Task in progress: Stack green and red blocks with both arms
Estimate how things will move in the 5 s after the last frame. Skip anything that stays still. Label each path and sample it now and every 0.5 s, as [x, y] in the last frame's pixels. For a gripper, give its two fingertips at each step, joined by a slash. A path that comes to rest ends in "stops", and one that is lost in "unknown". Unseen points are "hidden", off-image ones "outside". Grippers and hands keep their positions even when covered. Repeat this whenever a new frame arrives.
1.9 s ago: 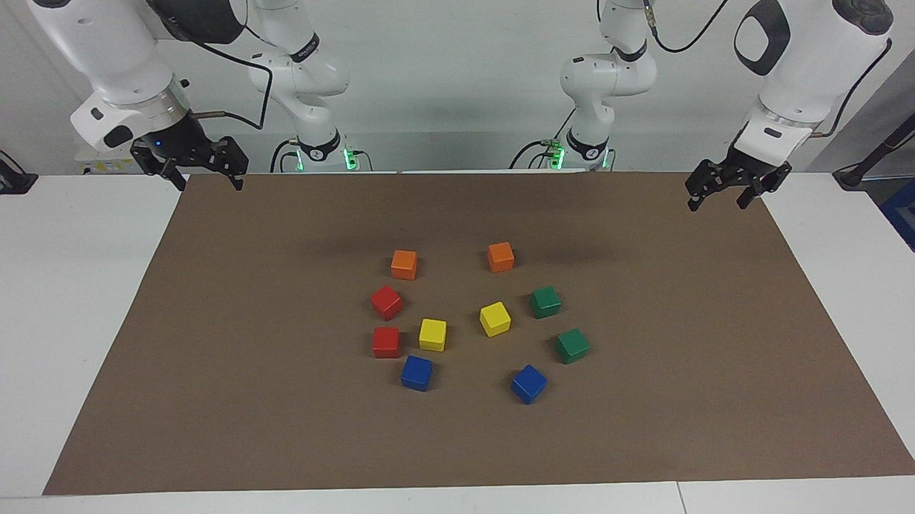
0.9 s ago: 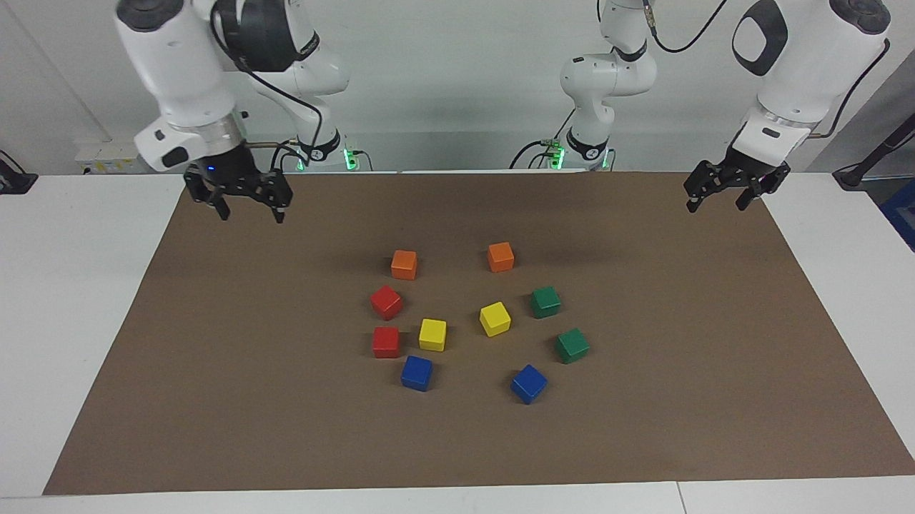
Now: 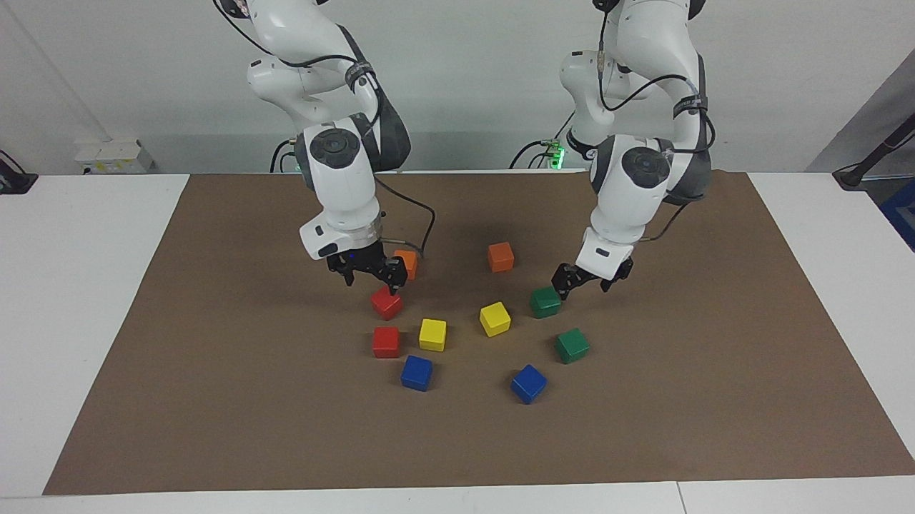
red block: [386, 301] [386, 301] [386, 301] [383, 301] [377, 301] [334, 312] [271, 318] [252, 315] stops
green block: [545, 301] [545, 301] [545, 301] [546, 302] [572, 299] [654, 288] [708, 284] [720, 286] [717, 289] stops
robot's left gripper: [568, 296]/[605, 288] [539, 319]/[574, 310] [531, 319]/[567, 311] [534, 316]/[555, 311] [543, 318]/[563, 313] [650, 301]/[672, 297] [710, 295]/[731, 293] [707, 298]/[727, 296] [704, 302]/[724, 299] [703, 303]/[723, 300] [700, 301]/[734, 298]
robot's right gripper: [351, 283]/[391, 292] [354, 286]/[391, 298] [358, 288]/[393, 301] [368, 290]/[402, 302] [370, 297]/[390, 305] [308, 311]/[333, 313] [247, 319]/[273, 318] [241, 312]/[265, 311] stops

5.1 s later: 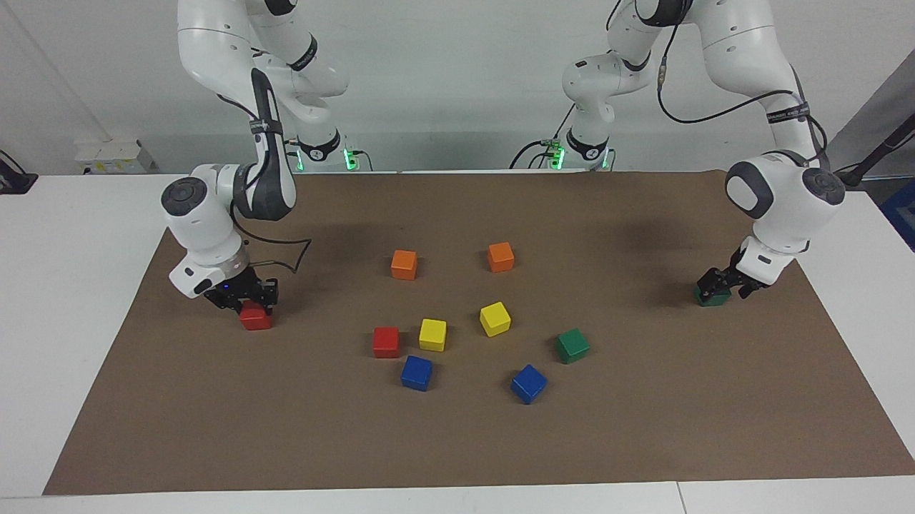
red block: [386, 341] [386, 341] [386, 341] [386, 341] [386, 341] [386, 341] [386, 341] [377, 340] [342, 335] [288, 322] [248, 303]
green block: [572, 346] [572, 346] [572, 346] [572, 346] [572, 346] [572, 345] [581, 343] [644, 326] [724, 291] [739, 283] [730, 279]
robot's left gripper: [704, 300]/[740, 297] [675, 310]/[714, 306] [596, 334]/[632, 322] [571, 348]/[605, 333] [570, 361]/[603, 344] [565, 361]/[587, 350] [572, 358]/[591, 348] [644, 337]/[666, 329] [725, 295]/[748, 293] [724, 292]/[747, 291] [719, 289]/[741, 288]
robot's right gripper: [243, 314]/[267, 313] [227, 315]/[269, 312] [247, 304]/[295, 301] [327, 310]/[373, 310] [346, 332]/[391, 334] [356, 341]/[400, 342] [360, 345]/[401, 346] [368, 347]/[394, 347] [343, 341]/[369, 341] [261, 316]/[288, 315] [237, 304]/[263, 304]

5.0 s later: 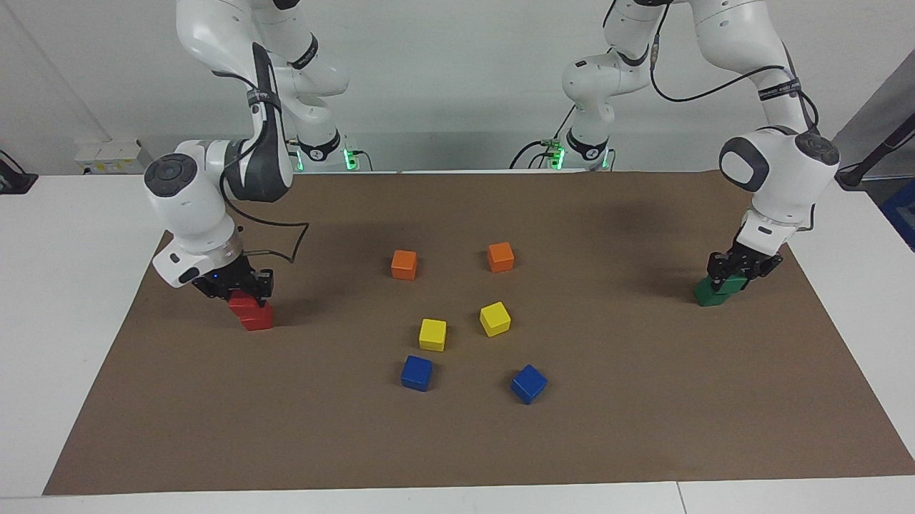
robot's left gripper: [718, 289]/[740, 288] [715, 290]/[737, 288] [713, 290]/[734, 288] [711, 290]/[737, 288] [711, 288]/[748, 286] [732, 280]/[773, 278] [733, 247]/[776, 245] [724, 221]/[767, 219] [714, 202]/[758, 200] stops
robot's right gripper: [235, 305]/[261, 304] [234, 306]/[260, 306] [231, 309]/[256, 308] [235, 311]/[260, 308] [236, 311]/[261, 308] [237, 310]/[262, 307] [233, 309]/[266, 305] [224, 308]/[268, 303] [226, 277]/[273, 275] [219, 210]/[270, 210] [203, 205]/[255, 205]

